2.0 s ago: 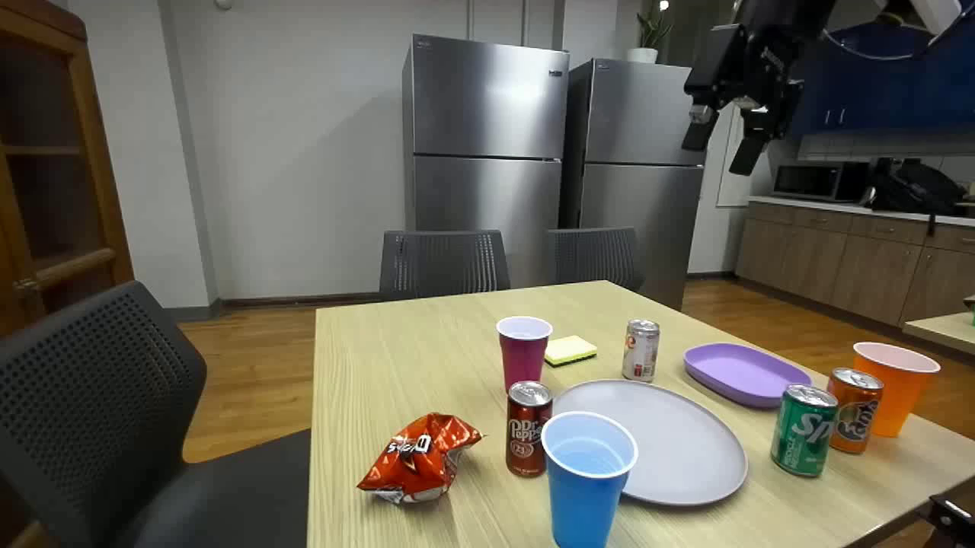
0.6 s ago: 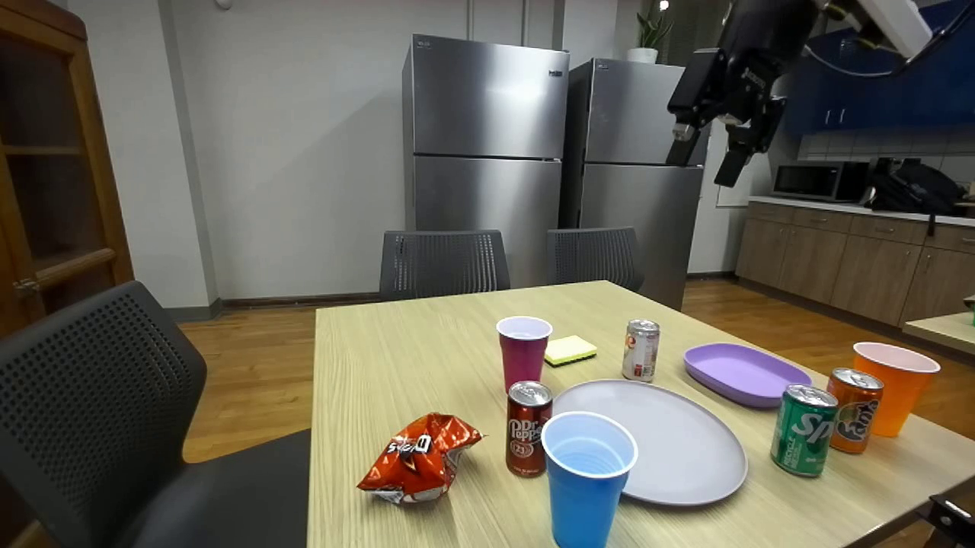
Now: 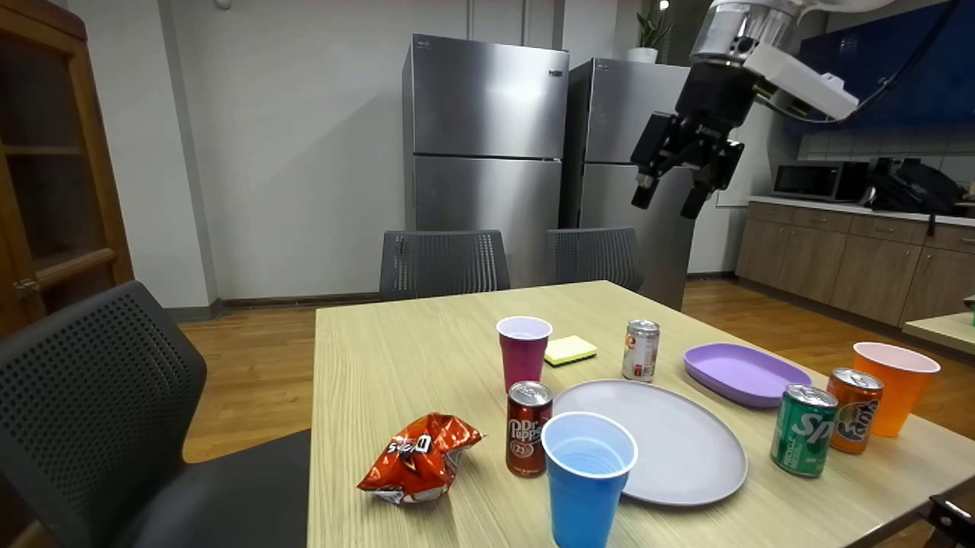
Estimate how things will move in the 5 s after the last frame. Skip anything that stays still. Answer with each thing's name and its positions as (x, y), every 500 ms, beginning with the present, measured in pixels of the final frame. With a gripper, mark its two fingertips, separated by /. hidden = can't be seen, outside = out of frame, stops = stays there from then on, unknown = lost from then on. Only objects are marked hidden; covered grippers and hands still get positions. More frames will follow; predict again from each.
magenta plastic cup: (523, 356) (523, 356) (523, 356) (523, 356) (523, 356) (523, 356) (523, 356) (523, 355) (522, 352) (526, 341) (547, 337)
gripper: (685, 216)/(643, 208) (662, 233)/(620, 230) (640, 253)/(601, 256) (615, 280)/(579, 288) (592, 297)/(558, 308) (571, 309)/(540, 321) (562, 319)/(532, 332) (550, 328)/(536, 335) (539, 329)/(537, 329) (542, 319)/(540, 319) (563, 308)/(561, 308)

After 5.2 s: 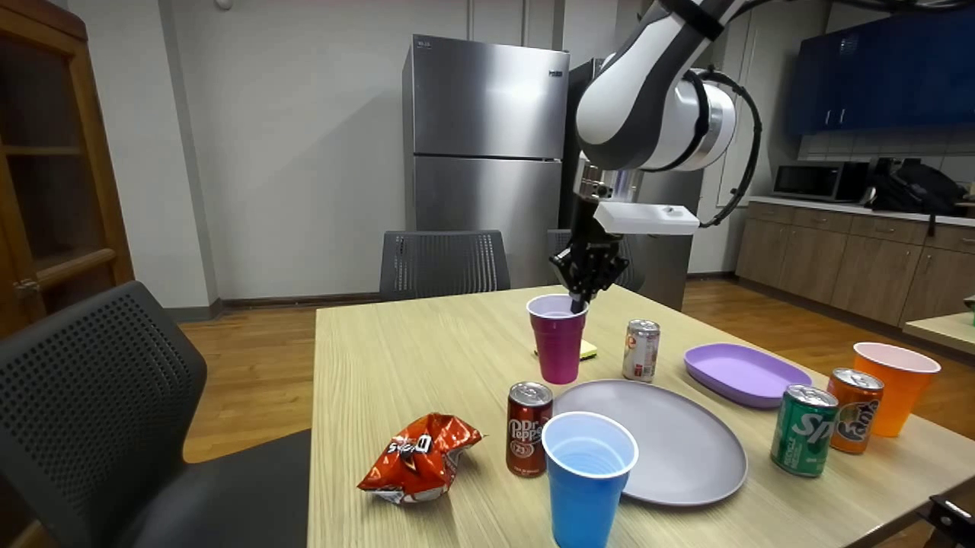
magenta plastic cup: (558, 338) (589, 356) (605, 368) (611, 373) stops
gripper: (578, 313)/(576, 313) (618, 335)/(615, 335) (631, 345)/(628, 345) (633, 348)/(627, 348) (648, 339)/(614, 340) (667, 299)/(616, 296) (685, 296)/(633, 292) (677, 309)/(627, 304) (662, 321)/(615, 317) (661, 330)/(614, 326) (659, 335)/(618, 332)

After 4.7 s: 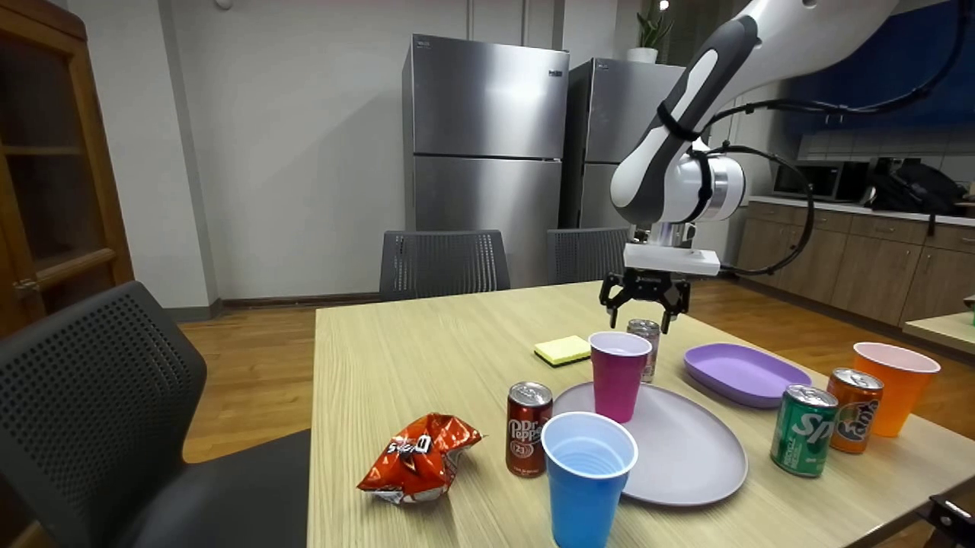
silver soda can: (641, 352) (646, 346) (650, 340) (656, 334) (693, 327) (721, 330) (723, 339) (716, 343) stops
gripper: (662, 332)/(615, 328) (655, 337)/(623, 334) (656, 337)/(625, 335) (672, 322)/(640, 318) (715, 316)/(680, 311) (746, 318)/(710, 312) (749, 328)/(713, 322) (738, 330)/(703, 325) (735, 329)/(695, 323) (737, 313)/(687, 306) (737, 291)/(686, 282)

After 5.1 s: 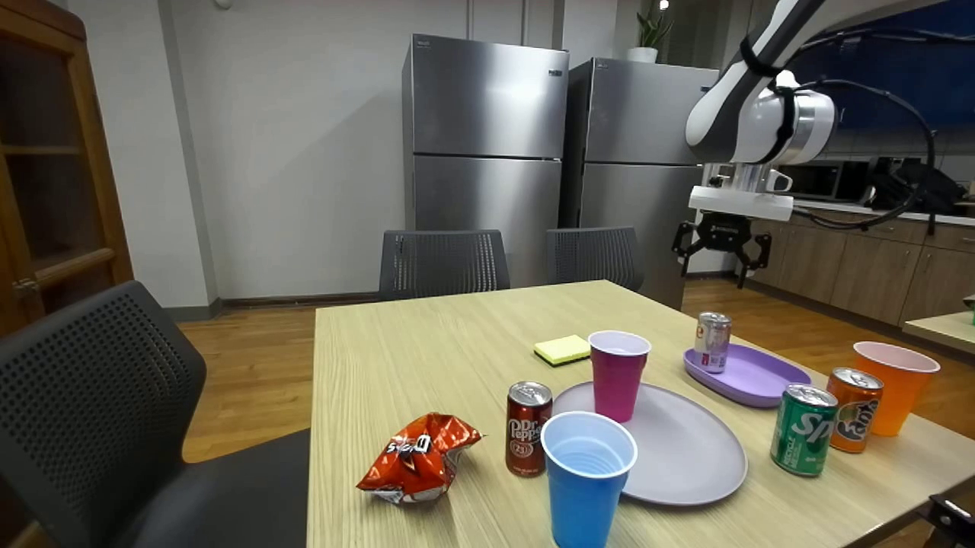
green Sprite can: (803, 431) (803, 431) (803, 431) (803, 431) (803, 431) (803, 431) (803, 431) (809, 432) (803, 416) (791, 391) (777, 362)
gripper: (738, 287)/(686, 278) (751, 295)/(693, 287) (760, 306)/(700, 299) (761, 312)/(700, 305) (783, 350)/(720, 346) (820, 385)/(752, 382) (849, 412)/(775, 410) (850, 424)/(789, 422) (843, 424)/(792, 422) (826, 395)/(776, 389) (802, 356)/(756, 347)

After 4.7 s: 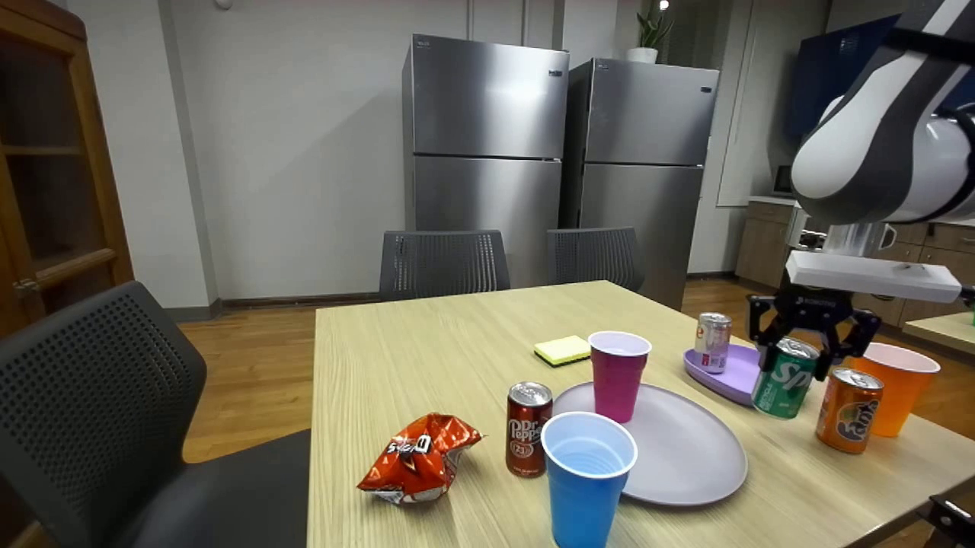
green Sprite can: (785, 379) (770, 347) (763, 335) (764, 341) (765, 344) (765, 345) (758, 344) stops
gripper: (815, 377)/(767, 370) (794, 340)/(750, 331) (788, 335)/(747, 327) (790, 340)/(751, 333) (790, 342)/(752, 336) (789, 342)/(752, 337) (780, 341)/(744, 335) (775, 340)/(738, 334) (780, 331)/(728, 322) (781, 317)/(730, 307) (801, 302)/(745, 290)

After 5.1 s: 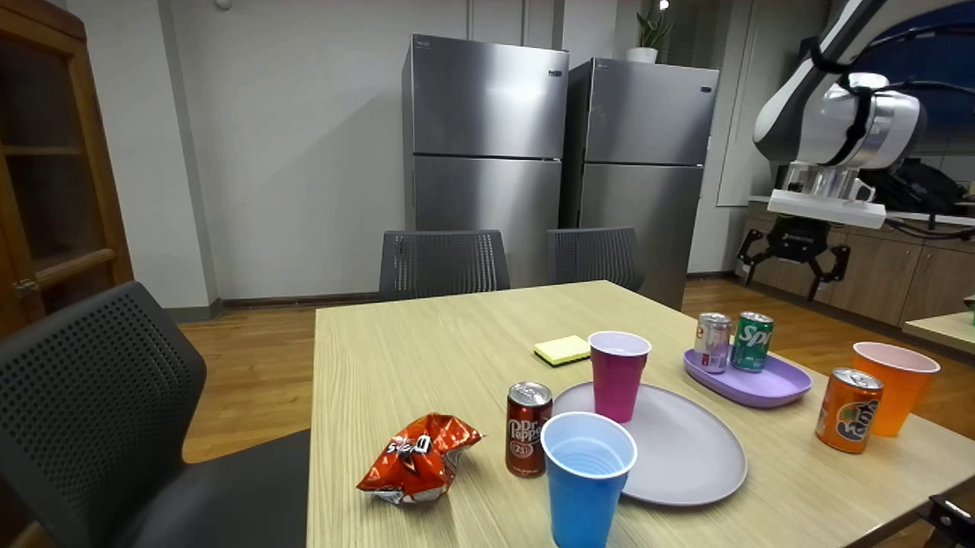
gripper: (808, 300)/(751, 287) (841, 299)/(777, 285) (874, 315)/(803, 302) (904, 334)/(827, 322) (925, 354)/(843, 342) (918, 361)/(837, 348) (907, 377)/(826, 364) (892, 385)/(814, 374) (882, 389)/(806, 379) (868, 395)/(817, 389) (843, 392)/(837, 391)

